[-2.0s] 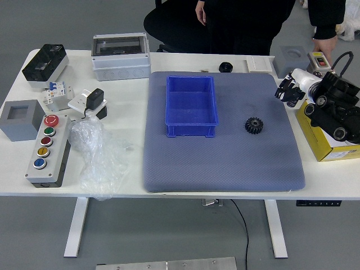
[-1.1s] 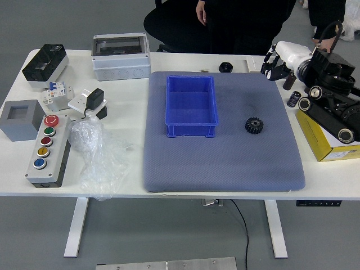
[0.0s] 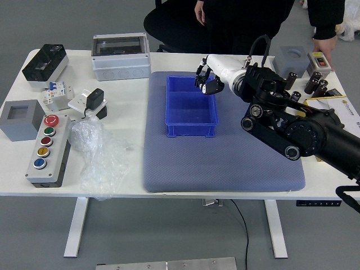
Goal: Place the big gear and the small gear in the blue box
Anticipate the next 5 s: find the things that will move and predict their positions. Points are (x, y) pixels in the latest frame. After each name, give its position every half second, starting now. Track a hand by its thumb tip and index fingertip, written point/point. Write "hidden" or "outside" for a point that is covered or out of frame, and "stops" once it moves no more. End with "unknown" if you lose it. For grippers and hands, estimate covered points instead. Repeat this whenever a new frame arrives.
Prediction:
small black gear: (200, 83) (192, 94) (191, 102) hidden hidden hidden hidden hidden hidden hidden hidden
white and black robot hand: (203, 91)/(196, 84) (195, 101)/(188, 95) (192, 104)/(189, 91) (196, 98)/(198, 81) (212, 97)/(217, 80) (236, 106)/(242, 92) (253, 115)/(258, 103) (258, 121)/(259, 106) (256, 123)/(254, 109) (254, 125)/(251, 109) (255, 126)/(252, 108)

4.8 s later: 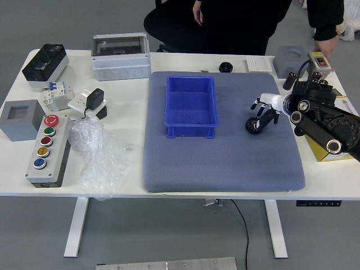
big black gear: (254, 125) (254, 125) (254, 125) (254, 125) (254, 125) (254, 125) (254, 127) (254, 126) (258, 116) (264, 100) (251, 86)
white and black robot hand: (254, 126)/(251, 109) (257, 127)/(254, 107) (256, 129)/(253, 110) (256, 130)/(253, 110) (254, 131)/(252, 111) (253, 133)/(251, 113) (252, 133)/(251, 117) (253, 131)/(253, 117) (257, 121)/(259, 107) (263, 105)/(263, 92) (251, 92)/(250, 78)
human hand on the left: (202, 21)/(201, 25) (202, 21)/(201, 25) (208, 21)/(206, 26) (220, 22)/(217, 28) (227, 23)/(224, 30) stops
human hand on the right: (314, 52)/(333, 70) (314, 52)/(333, 70) (314, 52)/(333, 70) (320, 53)/(333, 69) (324, 53)/(332, 69) stops

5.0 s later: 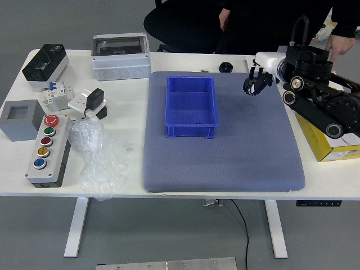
big black gear: (251, 86) (228, 87) (205, 89) (193, 94) (188, 109) (184, 117) (181, 116) (181, 116) (184, 117) (188, 117) (193, 117)
white and black robot hand: (251, 92)/(250, 78) (227, 93)/(226, 79) (204, 95)/(203, 81) (192, 99)/(192, 86) (188, 100)/(190, 88) (195, 97)/(199, 83) (209, 93)/(215, 75) (228, 88)/(237, 69) (237, 87)/(246, 68) (240, 90)/(249, 71) (242, 92)/(251, 74)
human hand on the left: (226, 24)/(223, 31) (226, 24)/(223, 31) (226, 24)/(223, 31) (227, 24)/(224, 32) (227, 25)/(224, 32) (224, 26)/(221, 32) (214, 22)/(213, 27) (195, 14)/(193, 20) (191, 18)/(187, 25) (190, 22)/(185, 29) (188, 27)/(184, 34)
human hand on the right: (325, 53)/(331, 67) (325, 53)/(332, 68) (325, 54)/(332, 69) (325, 54)/(332, 69) (325, 54)/(332, 69) (325, 54)/(332, 69) (325, 54)/(332, 69) (318, 46)/(327, 59) (312, 40)/(323, 53) (310, 40)/(321, 52) (309, 40)/(319, 51)

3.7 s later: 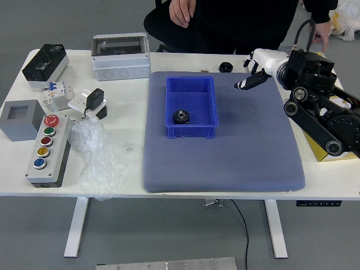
big black gear: (181, 116) (186, 117) (190, 117) (195, 117) (199, 118) (204, 118) (208, 118) (213, 119) (217, 119) (222, 119) (226, 120)
white and black robot hand: (235, 86)/(245, 66) (238, 88)/(247, 69) (241, 91)/(250, 72) (244, 93)/(252, 75) (246, 95)/(255, 78) (249, 97)/(257, 81) (252, 100)/(260, 83) (255, 102)/(262, 86) (258, 104)/(265, 89) (260, 106)/(267, 92) (263, 109)/(270, 95)
human hand on the left: (192, 16)/(187, 22) (190, 20)/(186, 27) (189, 24)/(185, 31) (188, 28)/(183, 35) (187, 33)/(182, 40) (185, 37)/(181, 44) (184, 41)/(180, 48) (183, 45)/(178, 53) (181, 49)/(177, 57) (180, 54)/(176, 61) (179, 58)/(175, 66)
human hand on the right: (313, 40)/(324, 53) (312, 40)/(322, 52) (310, 40)/(320, 52) (308, 40)/(318, 51) (306, 39)/(316, 51) (304, 39)/(314, 50) (303, 39)/(312, 49) (301, 38)/(310, 49) (299, 38)/(308, 48) (297, 38)/(306, 48) (295, 37)/(304, 47)

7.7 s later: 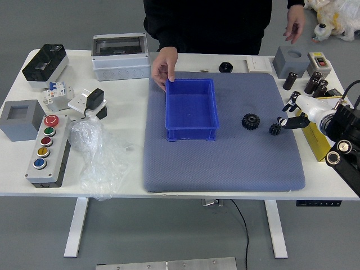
white and black robot hand: (278, 121)/(283, 110) (276, 126)/(278, 108) (277, 127)/(276, 108) (278, 129)/(276, 111) (277, 130)/(275, 114) (276, 130)/(274, 112) (273, 130)/(272, 112) (279, 116)/(281, 95) (287, 94)/(293, 70) (295, 61)/(308, 43) (302, 53)/(313, 45)
human hand on the left: (172, 80)/(168, 89) (187, 29)/(195, 35) (192, 51)/(174, 57) stops
human hand on the right: (286, 35)/(292, 44) (311, 48)/(326, 56) (314, 52)/(333, 65) (312, 52)/(332, 65) (312, 52)/(333, 65) (312, 52)/(333, 65) (312, 52)/(333, 65) (312, 51)/(333, 65) (313, 51)/(333, 65) (311, 50)/(332, 63) (308, 47)/(329, 61)

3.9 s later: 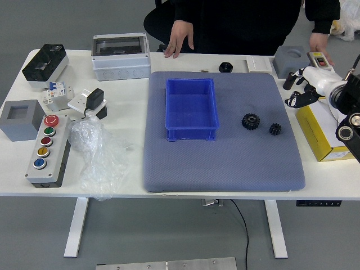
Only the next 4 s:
white and black robot hand: (286, 102)/(289, 77) (294, 62)/(307, 43) (300, 54)/(311, 46) (309, 51)/(320, 43) (309, 55)/(320, 44) (307, 62)/(317, 52) (307, 62)/(317, 52) (310, 59)/(320, 51) (313, 59)/(323, 51)
human hand on the left: (192, 49)/(174, 58) (192, 49)/(174, 58) (192, 49)/(174, 58) (192, 49)/(174, 58) (189, 44)/(173, 52) (179, 20)/(171, 22) (164, 8)/(156, 8) outside (188, 10)/(186, 15)
human hand on the right: (313, 51)/(334, 65) (312, 51)/(333, 64) (308, 47)/(330, 62) (309, 46)/(327, 58) (303, 50)/(317, 59) (255, 46)/(260, 50) (247, 49)/(251, 52) (253, 49)/(257, 53) (267, 50)/(273, 50)

